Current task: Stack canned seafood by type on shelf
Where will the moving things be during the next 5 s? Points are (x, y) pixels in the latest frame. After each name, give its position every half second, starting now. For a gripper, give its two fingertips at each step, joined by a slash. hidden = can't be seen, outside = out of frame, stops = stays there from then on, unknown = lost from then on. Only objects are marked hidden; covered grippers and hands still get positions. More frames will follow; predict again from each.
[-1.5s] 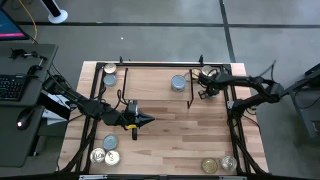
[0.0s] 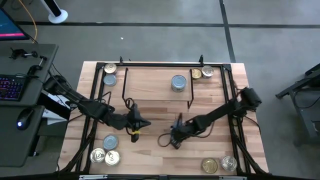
blue-lidded can: (174, 132) (170, 133) (170, 134) (169, 135) (167, 137) (166, 136) hidden hidden hidden (165, 120) (160, 115)
robot's left gripper: (151, 124)/(151, 124) (158, 133)/(158, 133) (164, 132)/(164, 132) (163, 135)/(163, 135) (162, 136)/(162, 136) (156, 132)/(156, 132) (143, 124)/(143, 124) (143, 128)/(143, 128) (145, 128)/(145, 128) (141, 115)/(141, 115) (142, 116)/(142, 116)
robot's right gripper: (174, 138)/(174, 138) (182, 136)/(182, 136) (181, 135)/(181, 135) (176, 132)/(176, 132) (170, 134)/(170, 134) (165, 134)/(165, 134) (171, 140)/(169, 134) (179, 137)/(176, 127) (179, 136)/(178, 130) (163, 110)/(163, 109) (164, 110)/(164, 109)

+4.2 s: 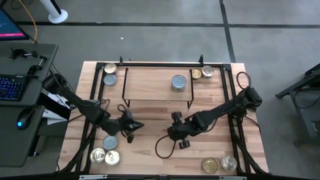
blue-lidded can: hidden (163, 118) (159, 115) hidden hidden hidden hidden hidden (177, 82) (177, 80) (178, 79)
robot's left gripper: (144, 125)/(144, 125) (140, 114)/(140, 114) (142, 116)/(142, 116) (143, 118)/(143, 118) (143, 121)/(143, 121) (143, 121)/(143, 121) (143, 121)/(143, 121) (138, 117)/(138, 117) (137, 113)/(137, 113) (138, 114)/(138, 114) (139, 116)/(139, 116)
robot's right gripper: (172, 132)/(172, 129) (163, 109)/(163, 108) (163, 112)/(163, 110) (154, 119)/(160, 111) (153, 115)/(160, 108) (152, 113)/(155, 110) (178, 136)/(180, 132) (179, 98)/(181, 94) (178, 84)/(179, 80) (180, 85)/(180, 79) (184, 88)/(184, 80)

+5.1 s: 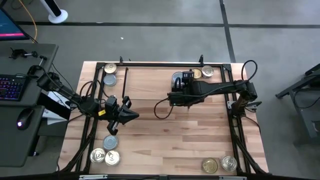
robot's left gripper: (139, 116)/(139, 116) (135, 114)/(135, 114) (131, 108)/(131, 108) (131, 109)/(131, 109) (132, 110)/(132, 110) (133, 114)/(133, 114) (135, 129)/(135, 129) (136, 128)/(136, 128) (141, 134)/(141, 134) (143, 142)/(143, 142) (134, 93)/(134, 93)
robot's right gripper: (185, 89)/(185, 80) (171, 102)/(171, 101) (161, 83)/(161, 83) (165, 83)/(165, 83) (170, 83)/(170, 83) (151, 82)/(151, 82) (160, 113)/(160, 113) (175, 138)/(175, 138) (199, 147)/(199, 147) (202, 138)/(202, 138) (195, 132)/(195, 132)

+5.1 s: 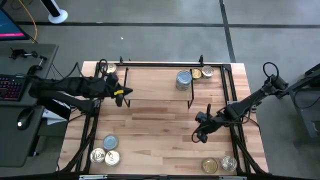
blue-lidded can: (110, 143) (110, 143) (110, 143) hidden hidden hidden hidden hidden (135, 130) (156, 131) (167, 133)
robot's left gripper: (133, 90)/(133, 90) (128, 109)/(128, 109) (121, 133)/(121, 133) (108, 140)/(108, 140) (109, 141)/(109, 141) (109, 145)/(109, 145) (111, 145)/(111, 145) (110, 144)/(110, 144) (128, 137)/(128, 137) (158, 132)/(158, 132) (165, 133)/(165, 133)
robot's right gripper: (195, 132)/(195, 132) (194, 130)/(194, 130) (193, 131)/(193, 131) (194, 132)/(194, 132) (194, 132)/(194, 132) (194, 133)/(194, 133) (201, 141)/(201, 141) (201, 140)/(201, 140) (198, 137)/(198, 137) (193, 132)/(193, 132) (185, 129)/(185, 129)

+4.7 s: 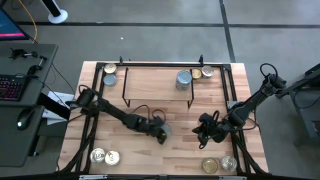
blue-lidded can: (165, 131) (168, 134) (169, 134) (169, 134) (169, 134) (168, 134) (165, 135) (165, 136) (164, 137) stops
robot's left gripper: (166, 135)/(166, 135) (161, 131)/(161, 131) (161, 132)/(161, 132) (162, 137)/(162, 137) (163, 133)/(163, 133) (161, 133)/(161, 133) (160, 134)/(160, 134) (159, 135)/(159, 135) (160, 135)/(160, 135) (159, 138)/(159, 138) (157, 140)/(157, 140)
robot's right gripper: (192, 131)/(192, 131) (180, 133)/(182, 131) (175, 133)/(181, 129) (177, 131)/(177, 131) (177, 131)/(177, 131) (174, 132)/(174, 132) (171, 134)/(171, 134) (167, 132)/(167, 132) (176, 133)/(176, 133) (172, 136)/(172, 136) (168, 140)/(168, 140)

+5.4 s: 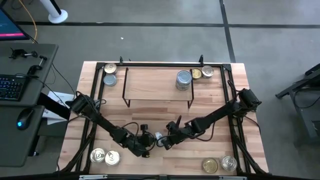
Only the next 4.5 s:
blue-lidded can: (161, 138) (161, 138) (160, 132) hidden hidden hidden hidden hidden (192, 98) (190, 78)
robot's left gripper: (156, 140)/(156, 140) (154, 141)/(154, 141) (141, 132)/(141, 132) (137, 131)/(137, 131) (137, 132)/(137, 132) (137, 132)/(137, 132) (142, 129)/(142, 129) (144, 126)/(144, 126) (146, 124)/(146, 124) (147, 120)/(147, 120)
robot's right gripper: (164, 142)/(164, 142) (165, 142)/(165, 142) (161, 134)/(161, 134) (153, 127)/(160, 122) (154, 125)/(162, 121) (155, 134)/(163, 130) (161, 132)/(163, 129) (196, 125)/(199, 123) (199, 89)/(201, 89) (188, 79)/(190, 80)

